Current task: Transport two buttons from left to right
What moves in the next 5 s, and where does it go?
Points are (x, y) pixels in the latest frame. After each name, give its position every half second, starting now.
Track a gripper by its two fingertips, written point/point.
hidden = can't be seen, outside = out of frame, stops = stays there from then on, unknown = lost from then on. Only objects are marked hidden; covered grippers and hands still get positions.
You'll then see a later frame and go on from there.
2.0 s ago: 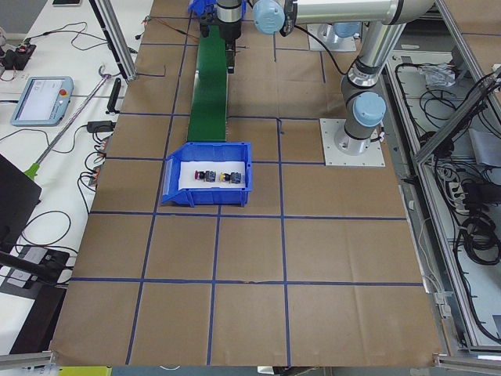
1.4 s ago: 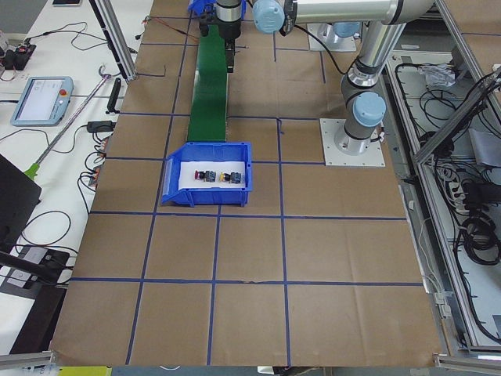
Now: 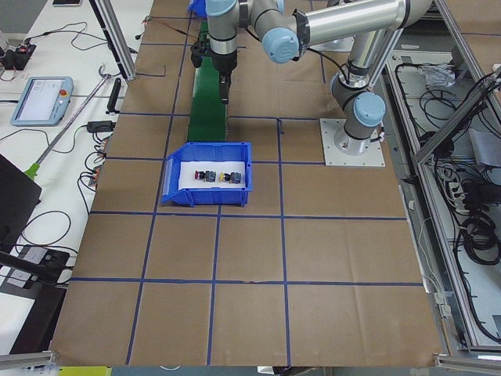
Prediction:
yellow push button: (230, 178) (230, 178) (230, 178) (230, 178) (230, 178) (230, 178) (230, 178) (229, 178) (217, 167) (204, 156) (198, 145)
robot's left gripper: (226, 102)/(228, 84) (232, 137)/(234, 116) (234, 153)/(236, 132) (235, 172)/(235, 152) (233, 181)/(234, 161) (234, 186)/(235, 167) (235, 187)/(235, 169) (233, 184)/(233, 175) (224, 180)/(224, 172) (212, 171)/(212, 161) (193, 144)/(195, 135)

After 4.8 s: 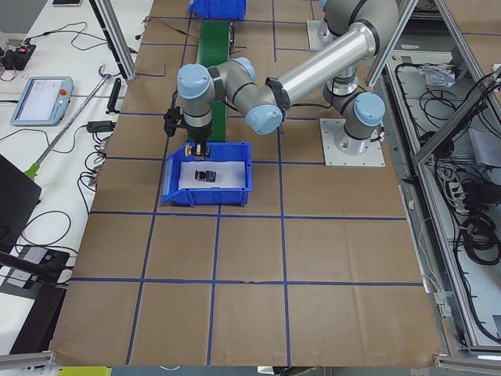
yellow push button: (197, 150) (198, 139) (199, 128) (200, 117) (201, 117) (202, 117) (202, 114) (203, 110) (203, 107) hidden hidden
robot's left gripper: (201, 158)/(203, 148) (190, 128)/(192, 120) (196, 113)/(196, 105) (205, 121)/(204, 114) (206, 126)/(206, 119) (203, 125)/(203, 111) (194, 112)/(194, 96) (190, 99)/(191, 81) (188, 118)/(189, 99) (193, 149)/(195, 128) (195, 161)/(196, 140)

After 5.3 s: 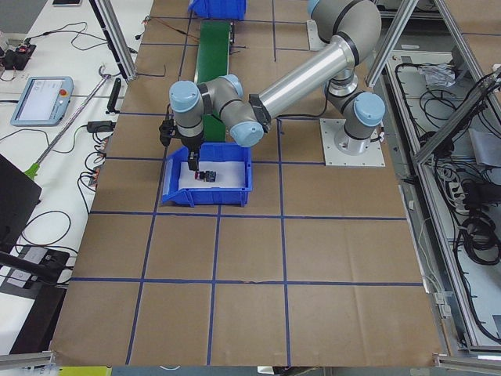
yellow push button: hidden (204, 92) (205, 88) (205, 85) (206, 82) (206, 78) hidden hidden hidden hidden hidden
red push button: (205, 176) (205, 176) (205, 176) (205, 176) (203, 173) (201, 170) (201, 157) (201, 143) (202, 130) (203, 123) (205, 118)
robot's left gripper: (196, 169)/(198, 149) (203, 181)/(205, 162) (205, 184)/(206, 165) (204, 185)/(205, 168) (202, 181)/(203, 172) (198, 176)/(199, 167) (200, 159)/(201, 150) (201, 148)/(202, 139) (200, 135)/(200, 126) (200, 116)/(200, 108) (204, 113)/(204, 106)

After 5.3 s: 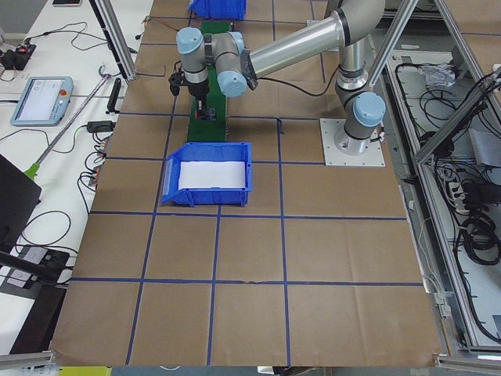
red push button: (206, 114) (206, 117) (206, 120) (207, 123) (207, 120) (207, 116) (207, 113) (208, 109) (208, 105) (209, 102) (209, 99)
robot's left gripper: (205, 119)/(205, 111) (205, 126)/(205, 120) (206, 128)/(206, 121) (204, 131)/(204, 117) (202, 123)/(202, 107) (211, 100)/(210, 84) (229, 82)/(227, 66) (233, 79)/(231, 63) (232, 77)/(229, 61) (232, 75)/(230, 59) (232, 73)/(230, 57)
robot's right gripper: outside (232, 7)/outside (219, 10)/outside (214, 12)/(217, 1) (214, 24)/(216, 13) (211, 29)/(214, 19) (206, 34)/(208, 24) (206, 39)/(209, 29) (206, 43)/(209, 33) (210, 39)/(211, 34) (211, 15)/(213, 10)

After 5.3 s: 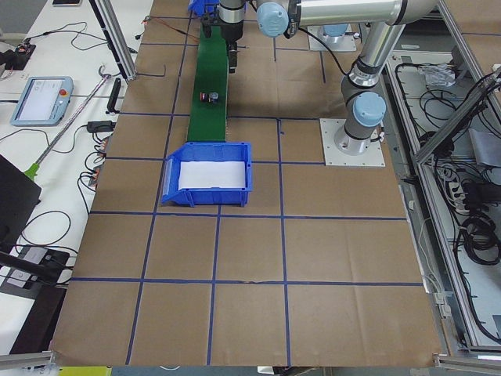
red push button: (209, 97) (209, 94) (210, 92) (210, 89) (210, 85) (211, 82) (211, 79) (211, 76) (211, 73) (211, 70) (211, 66)
robot's right gripper: outside outside outside outside (231, 0)/outside (232, 3)/outside (232, 3)/outside outside outside outside outside

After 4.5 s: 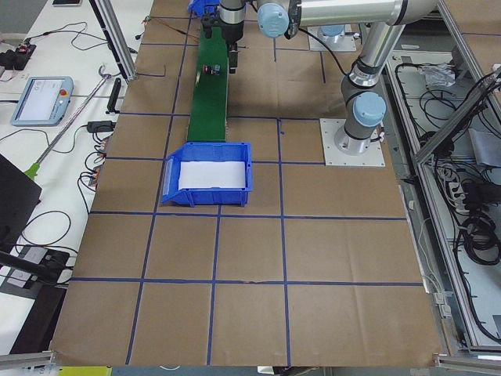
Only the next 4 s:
red push button: (211, 70) (211, 66) (212, 63) (212, 60) (212, 57) (212, 54) (213, 51) (213, 49) (214, 46)
robot's right gripper: outside outside outside (212, 5)/outside (210, 15)/(213, 8) (209, 22)/(212, 15) (211, 29)/(214, 21) (211, 34)/(215, 26) (212, 38)/(215, 30)

